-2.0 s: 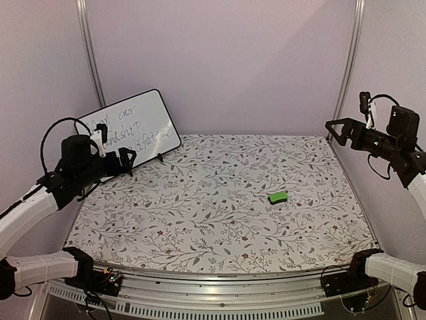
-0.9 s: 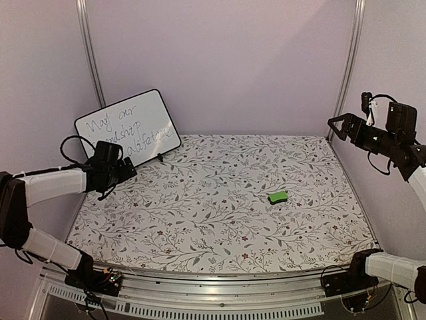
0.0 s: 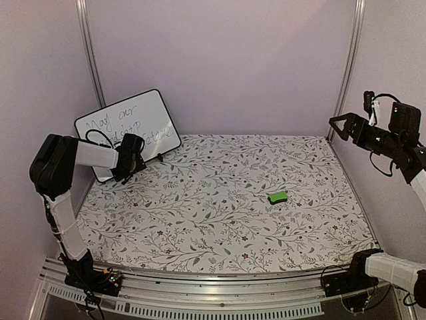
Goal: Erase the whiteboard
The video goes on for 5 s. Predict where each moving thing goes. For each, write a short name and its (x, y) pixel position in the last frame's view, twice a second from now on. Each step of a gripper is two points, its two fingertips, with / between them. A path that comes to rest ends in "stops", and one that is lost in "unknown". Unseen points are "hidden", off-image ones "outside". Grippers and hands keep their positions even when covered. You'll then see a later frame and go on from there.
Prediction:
black-framed whiteboard: (128, 134) (128, 134) (128, 134) (132, 135) (136, 135) (169, 139) (192, 143) (208, 148) (212, 149) stops
robot's left gripper: (118, 173)/(136, 164) (122, 174)/(136, 167) (126, 174)/(135, 170) (129, 173)/(131, 172) (138, 174)/(140, 173) (164, 181)/(167, 180) (187, 190)/(190, 190) (199, 196)/(208, 196) (192, 203)/(218, 204) (175, 210)/(200, 210) (166, 208)/(191, 207)
robot's right gripper: (330, 121)/(346, 129) (330, 121)/(346, 129) (330, 121)/(346, 129) (330, 121)/(346, 129) (330, 121)/(346, 129) (327, 131)/(342, 139) (320, 147)/(336, 155) (288, 175)/(308, 173) (276, 192)/(292, 177) (273, 204)/(283, 185) (273, 205)/(281, 186)

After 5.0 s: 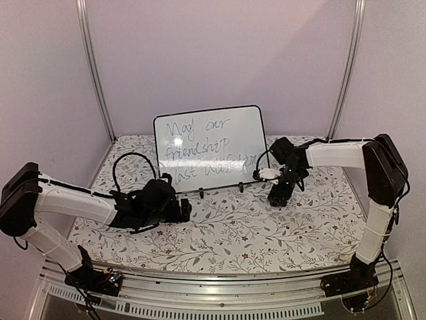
green eraser: (278, 197) (278, 197) (277, 198) (275, 198) (268, 184) (261, 178) (260, 178) (264, 161) (278, 162) stops
robot's left gripper: (166, 208)/(191, 207) (166, 209)/(191, 207) (165, 211)/(190, 210) (164, 212)/(189, 211) (174, 201)/(197, 203) (202, 186)/(212, 206) (202, 177)/(211, 198) (142, 150)/(164, 144) (133, 145)/(152, 134) (150, 145)/(160, 138) (157, 143)/(162, 140)
robot's right gripper: (273, 205)/(280, 186) (274, 203)/(281, 187) (273, 202)/(277, 192) (272, 201)/(275, 195) (266, 184)/(269, 179) (260, 179)/(260, 173) (261, 179)/(260, 175) (261, 161)/(264, 158) (276, 162)/(281, 159) stops

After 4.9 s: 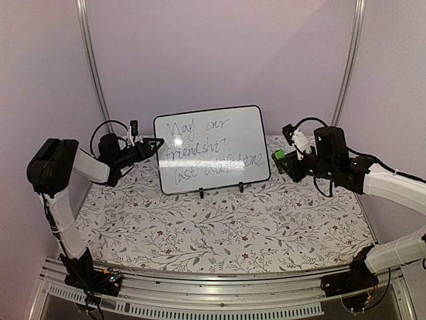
black-framed whiteboard: (212, 149) (212, 149) (212, 149) (212, 149) (212, 149) (212, 148) (212, 148) (230, 159) (242, 165) stops
green eraser: (280, 161) (280, 163) (281, 161) (283, 161) (283, 161) (283, 161) (283, 162) (283, 161) (284, 158) (287, 150) (290, 143)
robot's left gripper: (156, 144)/(162, 141) (154, 151)/(164, 145) (179, 164)/(201, 159) (192, 188)/(210, 185) (193, 197)/(206, 195) (197, 193)/(204, 192) (201, 194)/(203, 194) (212, 205)/(215, 205) (220, 213)/(233, 215) (197, 180)/(221, 180) (165, 140)/(182, 140)
robot's right gripper: (277, 162)/(283, 158) (277, 163)/(283, 160) (278, 161)/(284, 157) (280, 162)/(286, 158) (280, 162)/(286, 158) (280, 162)/(286, 158) (280, 162)/(286, 158) (280, 161)/(287, 157) (281, 162)/(287, 158) (285, 145)/(292, 141) (287, 143)/(294, 139)

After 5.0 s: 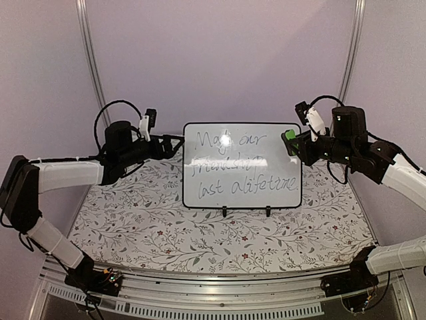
black-framed whiteboard: (242, 165) (242, 165) (242, 165) (243, 166) (244, 169) (252, 173) (247, 176) (242, 181) stops
green eraser: (290, 143) (290, 143) (289, 145) (288, 148) (285, 151) (281, 151) (276, 149) (261, 153) (241, 159) (223, 164) (218, 167)
robot's left gripper: (166, 139)/(182, 139) (173, 138)/(179, 139) (182, 132)/(186, 134) (190, 130)/(191, 130) (188, 136)/(188, 136) (200, 147)/(200, 147) (194, 157)/(194, 157) (189, 163)/(190, 163) (179, 165)/(191, 165) (180, 163)/(193, 163) (181, 163)/(189, 163)
robot's right gripper: (287, 143)/(294, 139) (288, 143)/(295, 139) (286, 146)/(293, 142) (285, 149)/(291, 145) (281, 153)/(287, 148) (278, 152)/(284, 148) (272, 150)/(278, 146) (258, 154)/(264, 149) (242, 160)/(248, 154) (218, 169)/(224, 162) (215, 171)/(222, 165)

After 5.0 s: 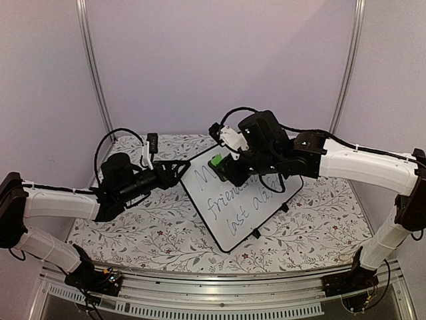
green eraser: (218, 167) (212, 165) (211, 167) (206, 173) (205, 175) (206, 172) (202, 171) (203, 174) (203, 176) (203, 188) (207, 197)
robot's left gripper: (181, 162)/(189, 163) (186, 160)/(192, 160) (191, 162)/(194, 162) stops
robot's right gripper: (215, 171)/(222, 165) (208, 167)/(215, 161) (207, 170)/(215, 163) (204, 176)/(211, 170) (202, 178)/(209, 171) (204, 176)/(212, 170) (198, 173)/(206, 167) (200, 176)/(207, 170) (201, 177)/(208, 171) (203, 189)/(210, 183) (207, 198)/(214, 193)

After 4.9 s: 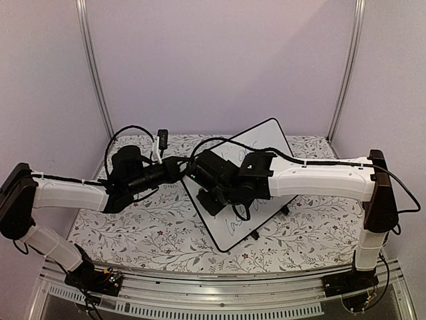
green eraser: (206, 200) (207, 190) (210, 182) (216, 189) (207, 178) (213, 185) (209, 181) (211, 187) (214, 180) (216, 167) (226, 150)
robot's right gripper: (207, 198)/(214, 192) (205, 189)/(212, 183) (209, 181)/(216, 175) (215, 189)/(221, 183) (203, 176)/(210, 170) (213, 189)/(219, 183) (208, 183)/(215, 177) (211, 187)/(218, 181) (212, 188)/(219, 182) (213, 168)/(221, 162) (221, 141)/(230, 136)

